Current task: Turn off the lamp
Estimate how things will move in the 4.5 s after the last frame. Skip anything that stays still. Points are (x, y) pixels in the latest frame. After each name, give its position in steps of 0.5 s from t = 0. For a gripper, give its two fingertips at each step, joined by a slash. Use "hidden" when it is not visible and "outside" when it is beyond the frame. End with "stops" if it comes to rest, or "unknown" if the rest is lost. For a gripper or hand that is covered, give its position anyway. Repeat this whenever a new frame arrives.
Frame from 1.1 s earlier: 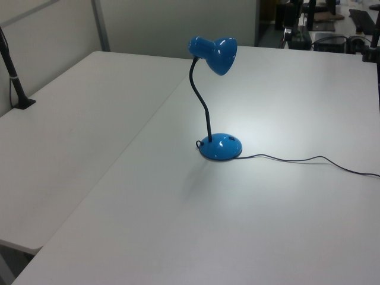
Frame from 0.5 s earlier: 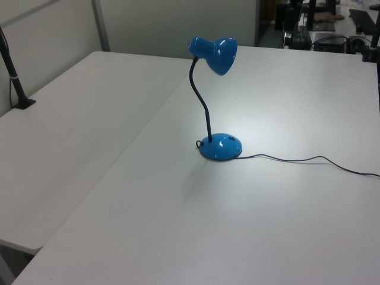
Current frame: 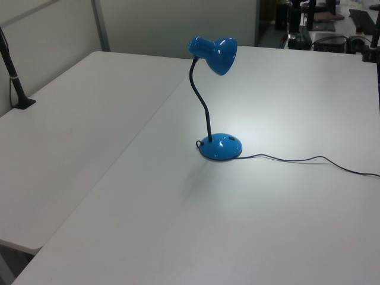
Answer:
gripper: (291, 36)/(291, 47) (287, 50)/(293, 60) (275, 72)/(276, 74) (266, 98)/(267, 98) (250, 123)/(250, 123) (238, 133)/(238, 134) (234, 137)/(234, 137) (234, 139)/(234, 139) (253, 139)/(253, 139) (291, 89)/(292, 94)

